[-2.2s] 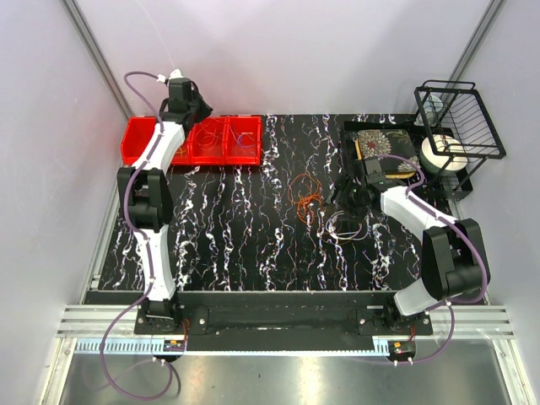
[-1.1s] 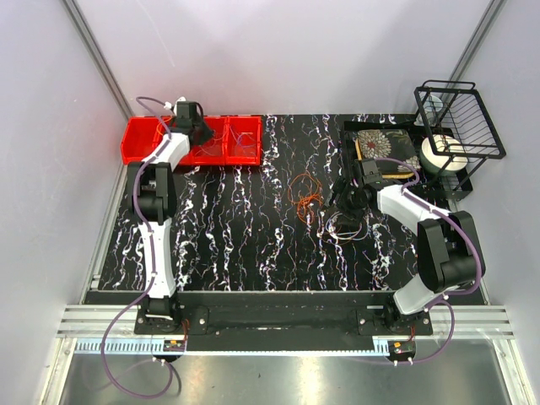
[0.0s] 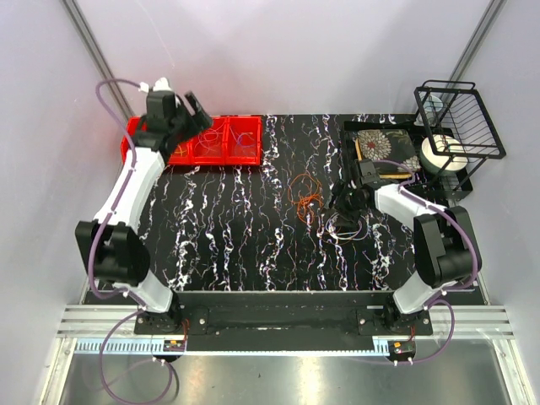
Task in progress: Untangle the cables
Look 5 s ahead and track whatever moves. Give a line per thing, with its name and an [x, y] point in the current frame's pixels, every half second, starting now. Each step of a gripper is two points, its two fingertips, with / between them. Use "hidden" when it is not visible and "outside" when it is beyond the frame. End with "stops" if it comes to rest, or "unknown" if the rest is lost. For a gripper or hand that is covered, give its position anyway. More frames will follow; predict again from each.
white cable: [346, 226] [346, 226] [286, 224] [217, 222] stops
orange cable: [305, 197] [305, 197] [300, 196] [293, 194] stops
thin brown cable: [344, 228] hidden hidden [257, 235] [263, 240] stops
robot's left gripper: [191, 132]/[211, 120] [196, 194]/[216, 186] [173, 212]/[196, 205] [169, 216]/[193, 209] [183, 214]/[207, 207] [201, 220]/[223, 214] [208, 229]/[230, 224] [209, 229]/[227, 225] [209, 217]/[229, 212] [211, 215]/[226, 209] [207, 212]/[229, 197]
robot's right gripper: [319, 213]/[334, 224] [314, 217]/[314, 217] [254, 182]/[254, 182] [261, 197]/[261, 197] [261, 217]/[281, 220] [268, 223]/[288, 225] [265, 224]/[283, 226] [266, 227]/[284, 228] [266, 229]/[283, 230] stops

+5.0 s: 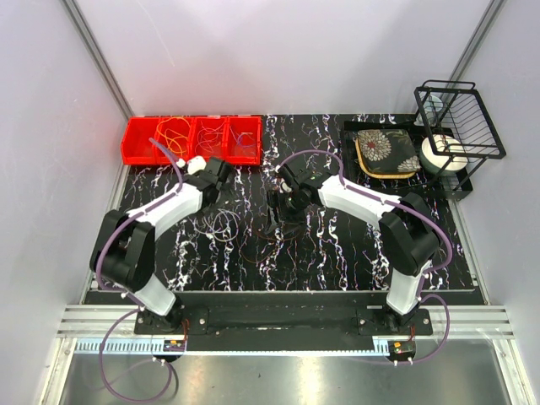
white cable: [218, 225] [217, 225] [215, 224] [212, 220] [208, 215] [213, 201] [202, 178] [168, 155] [148, 141] [144, 134] [144, 140]
robot's left gripper: [205, 212]/[228, 199] [219, 221]/[240, 205] [211, 220]/[230, 204] [212, 212]/[220, 207] [220, 205]/[220, 205] [226, 189]/[226, 189] [212, 165]/[212, 165] [172, 142]/[172, 142] [151, 119]/[151, 119] [141, 115]/[141, 115] [129, 114]/[149, 101]

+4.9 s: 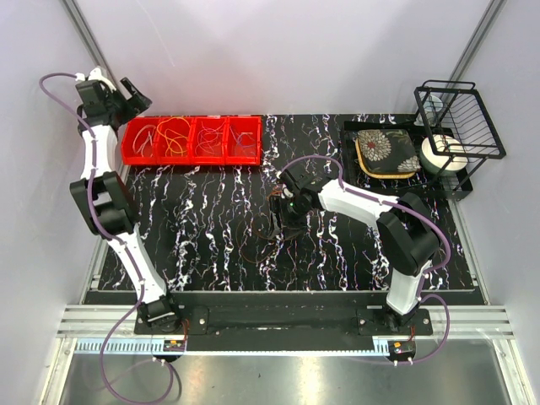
thin brown cable: [267, 240] [267, 240] [267, 240] [267, 240] [267, 240] [267, 240] [269, 241] [270, 239] [256, 227] [242, 215] [232, 205]
robot's left gripper: [129, 114]/[149, 101] [129, 117]/[152, 100] [222, 175]/[244, 169] [244, 206]/[264, 206] [251, 230]/[271, 228] [253, 234]/[270, 231] [259, 234]/[264, 233] [258, 231]/[258, 231] [243, 197]/[243, 197] [227, 189]/[227, 189] [221, 170]/[221, 170]
robot's right gripper: [270, 238]/[285, 238] [269, 237]/[285, 238] [275, 212]/[293, 213] [289, 206]/[307, 210] [294, 202]/[311, 207] [291, 204]/[307, 209] [288, 208]/[304, 213] stops

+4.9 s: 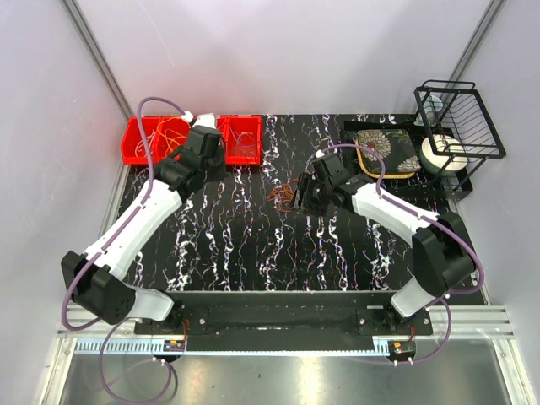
thin brown cable: [232, 205] [232, 207] [233, 207] [234, 206] [235, 206] [235, 206] [233, 201] [222, 175] [213, 149] [210, 138] [211, 139]
robot's left gripper: [222, 169]/[222, 169] [201, 183]/[227, 177] [211, 186]/[235, 181] [222, 176]/[244, 175] [228, 189]/[245, 187] [232, 190]/[242, 188] [237, 186]/[237, 186] [233, 158]/[233, 158] [223, 102]/[223, 102] [205, 83]/[205, 83] [216, 95]/[216, 95]
robot's right gripper: [288, 209]/[303, 214] [286, 211]/[300, 216] [285, 215]/[299, 220] stops

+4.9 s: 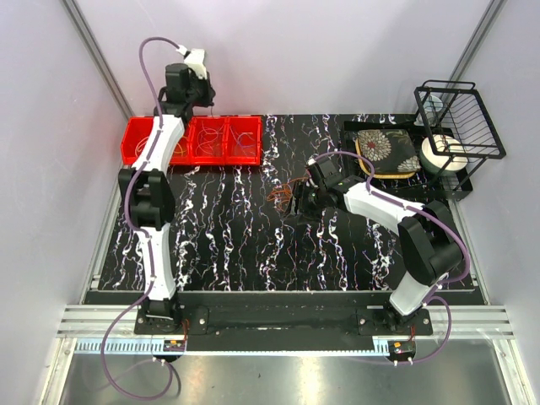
orange cable: [289, 196] [289, 196] [289, 196] [289, 196] [289, 196] [289, 196] [289, 196] [289, 196] [291, 194] [282, 196] [271, 200]
robot's left gripper: [214, 92]/[214, 92] [227, 121]/[227, 121] [216, 127]/[217, 127] [199, 108]/[221, 102] [221, 131]/[247, 130] [259, 172]/[281, 176] [274, 180]/[289, 183] [277, 183]/[288, 186] [285, 180]/[285, 180] [277, 149]/[277, 149] [277, 171]/[277, 171]
robot's right gripper: [283, 218]/[297, 223] [284, 220]/[298, 225] [284, 220]/[298, 225] [284, 221]/[297, 226] [284, 213]/[298, 218] [297, 194]/[311, 201] [301, 199]/[315, 206] [303, 199]/[317, 206] [302, 201]/[316, 208] [298, 202]/[312, 208] [290, 205]/[303, 212]

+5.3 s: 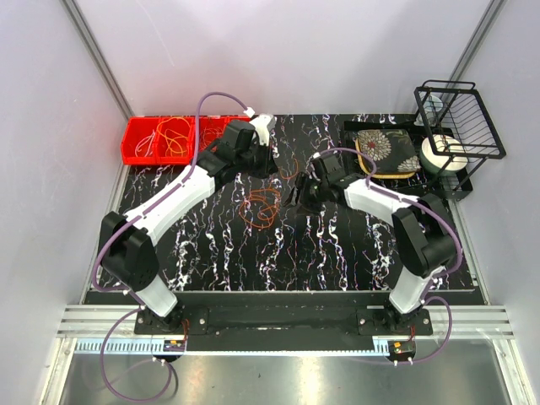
orange cable: [264, 202] [265, 202] [264, 202] [263, 202] [262, 200] [253, 195] [244, 193] [246, 169] [242, 145] [241, 132] [241, 131]
robot's left gripper: [278, 170]/[278, 170] [279, 170]/[279, 170] [280, 170]/[280, 170] [279, 168]/[279, 168] [278, 167]/[278, 167] [215, 134]/[215, 134] [192, 128]/[192, 128] [214, 132]/[214, 132] [225, 119]/[225, 119] [240, 106]/[240, 106] [245, 107]/[245, 107]
robot's right gripper: [282, 208]/[295, 214] [267, 215]/[278, 220] [265, 215]/[276, 219] [265, 217]/[276, 220] [270, 220]/[270, 220] [280, 220]/[280, 220] [293, 222]/[293, 222] [276, 173]/[276, 173] [254, 122]/[254, 122] [245, 114]/[245, 114] [249, 116]/[249, 116]

